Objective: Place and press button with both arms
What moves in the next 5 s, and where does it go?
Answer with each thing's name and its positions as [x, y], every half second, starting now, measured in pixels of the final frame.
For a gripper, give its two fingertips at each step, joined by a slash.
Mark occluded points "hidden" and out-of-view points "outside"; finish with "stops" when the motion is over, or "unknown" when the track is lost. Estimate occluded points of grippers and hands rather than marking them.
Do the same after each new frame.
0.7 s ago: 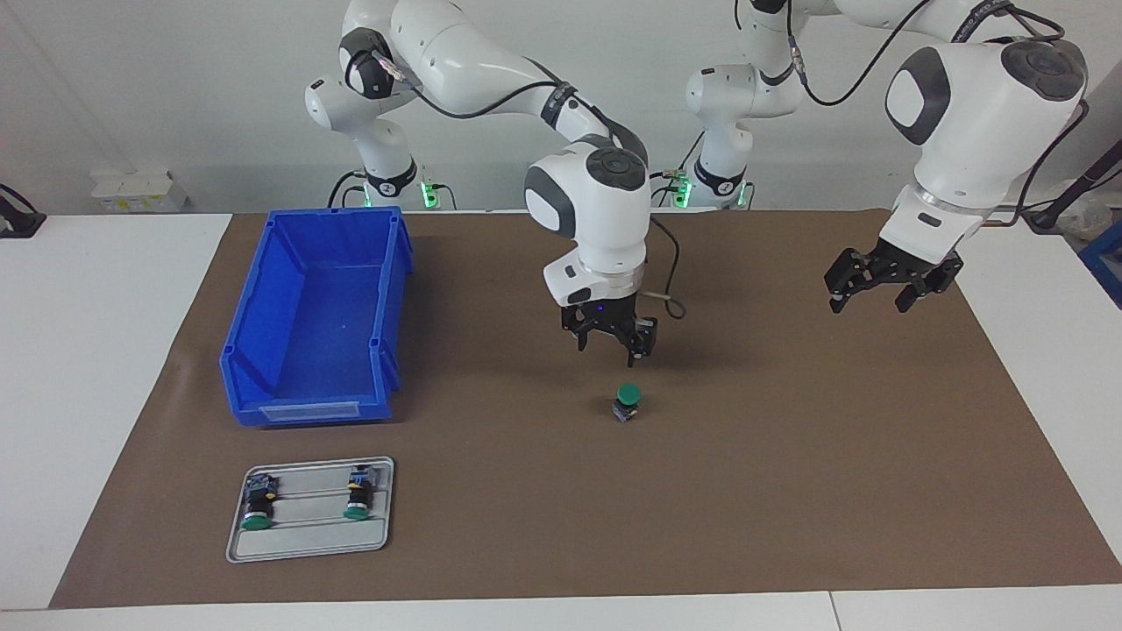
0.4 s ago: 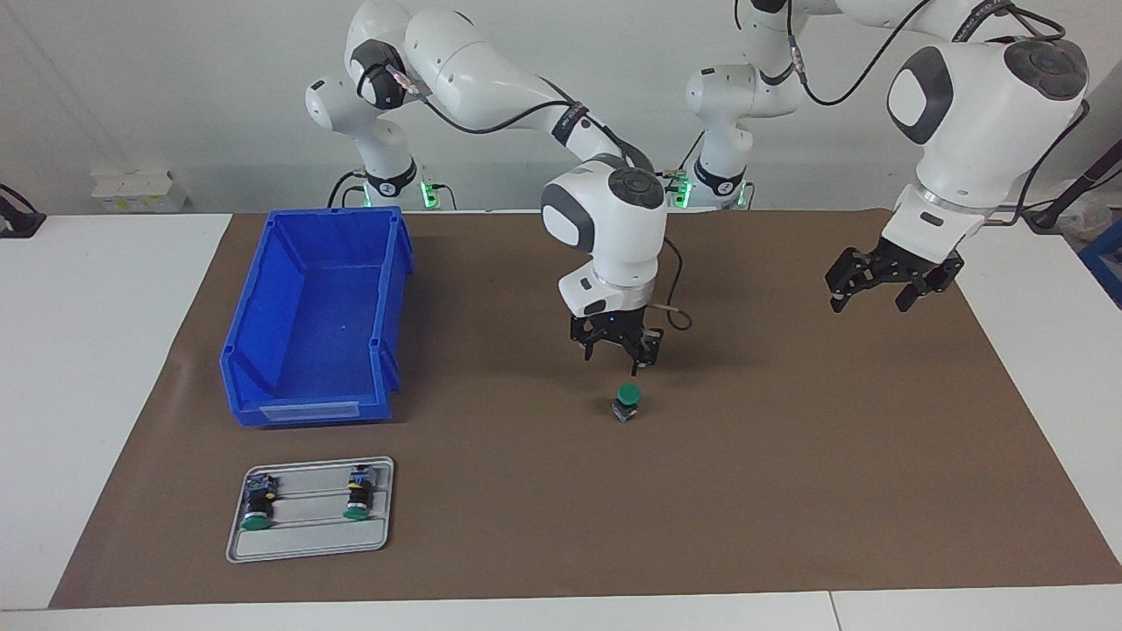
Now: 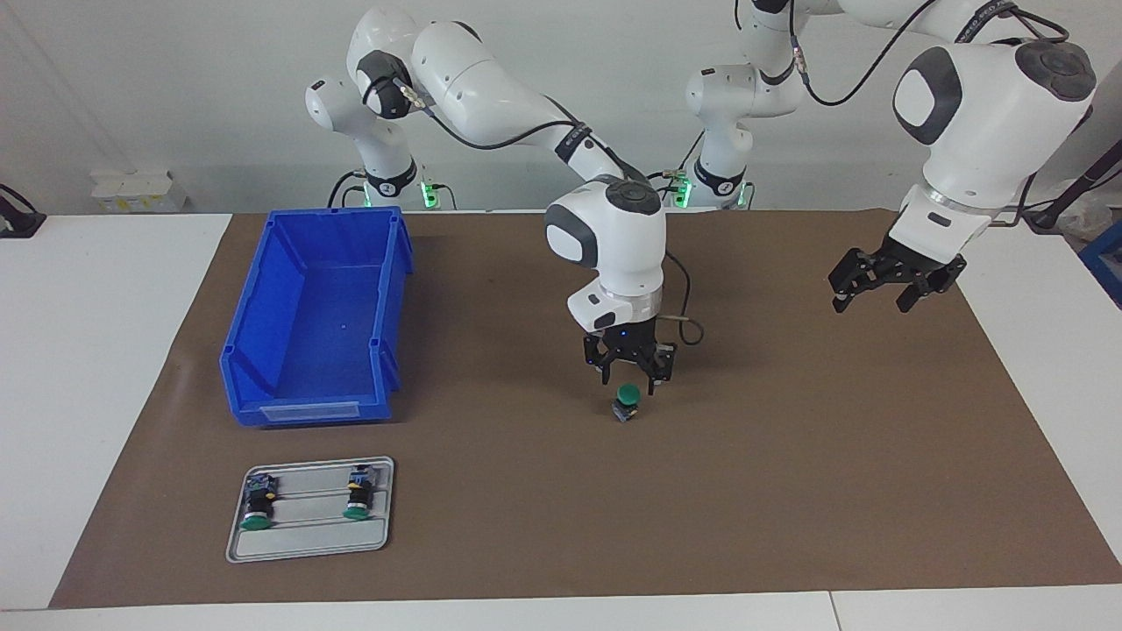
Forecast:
green push button: [626, 401] [626, 401] [626, 401] [626, 401] [628, 398] [573, 364] [485, 342] [397, 337] [327, 337] [324, 356] [322, 374]
robot's right gripper: [608, 383]/[649, 392] [605, 393]/[647, 401] [606, 396]/[645, 401] [612, 399]/[639, 402] [618, 396]/[641, 399] [569, 359]/[594, 363] [443, 322]/[468, 325] [340, 326]/[367, 323] [310, 337]/[334, 326] [308, 372]/[328, 356] [312, 387]/[330, 371]

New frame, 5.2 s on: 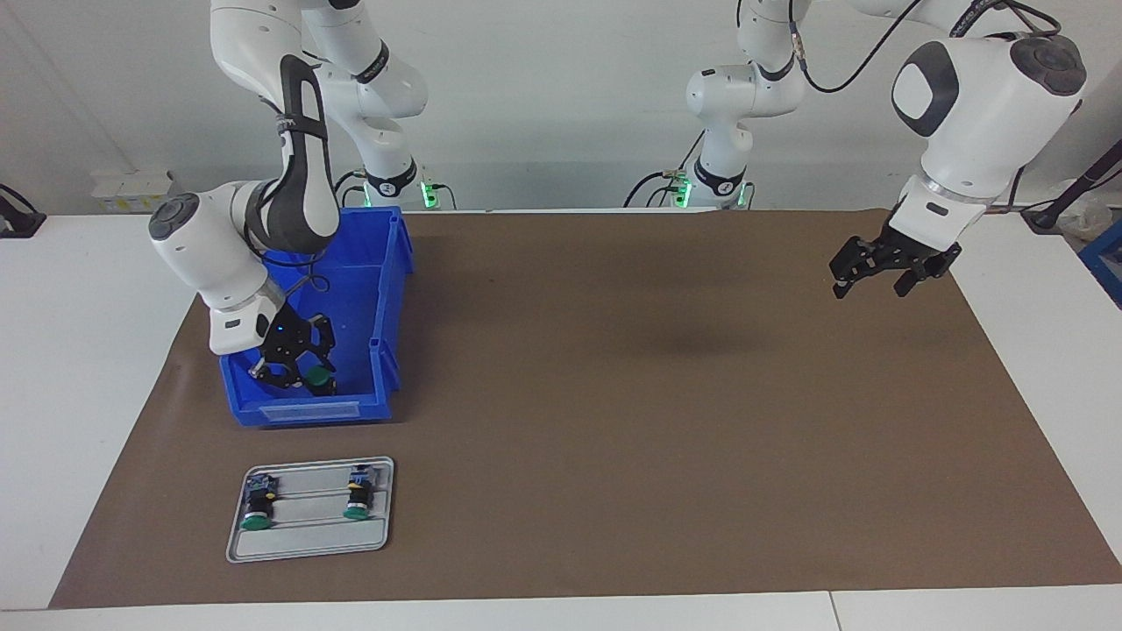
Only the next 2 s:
robot's right gripper: [311, 388]/[330, 371] [291, 384]/[336, 354] [273, 329]/[331, 321] [273, 285]/[334, 288] [270, 256]/[331, 259]

